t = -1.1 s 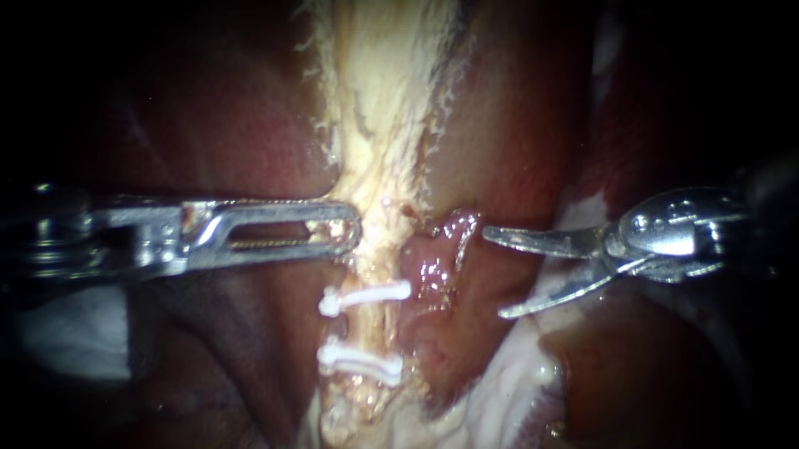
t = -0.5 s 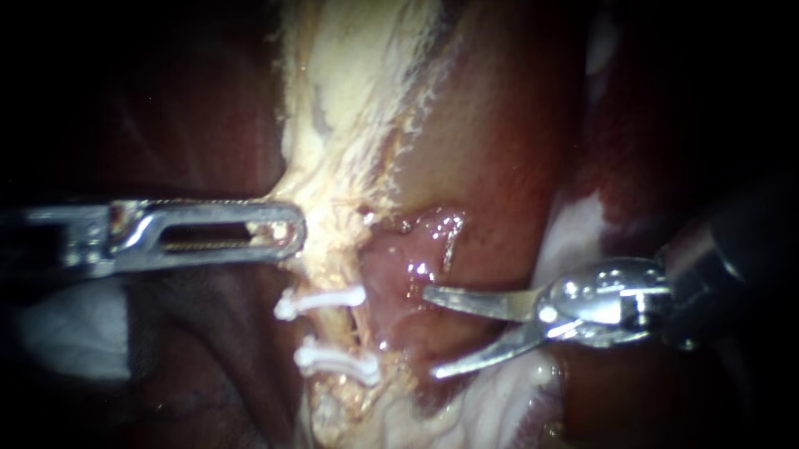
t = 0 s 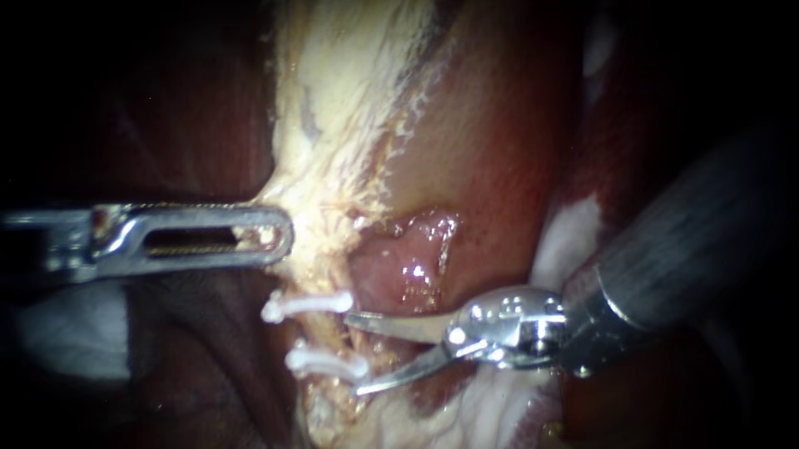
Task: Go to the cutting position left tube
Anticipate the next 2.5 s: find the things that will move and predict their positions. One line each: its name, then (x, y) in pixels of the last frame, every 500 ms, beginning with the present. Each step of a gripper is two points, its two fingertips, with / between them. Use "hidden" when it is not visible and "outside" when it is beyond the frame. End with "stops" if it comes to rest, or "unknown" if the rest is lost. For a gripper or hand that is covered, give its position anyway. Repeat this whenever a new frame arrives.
double white surgical clip: (327, 364) (325, 368) (323, 371) (320, 373) (316, 374) (311, 375)
right gripper: (346, 319)/(357, 392) (322, 323)/(330, 393) (298, 326)/(302, 394) (274, 329)/(277, 395) (249, 330)/(255, 396) (225, 332)/(232, 397)

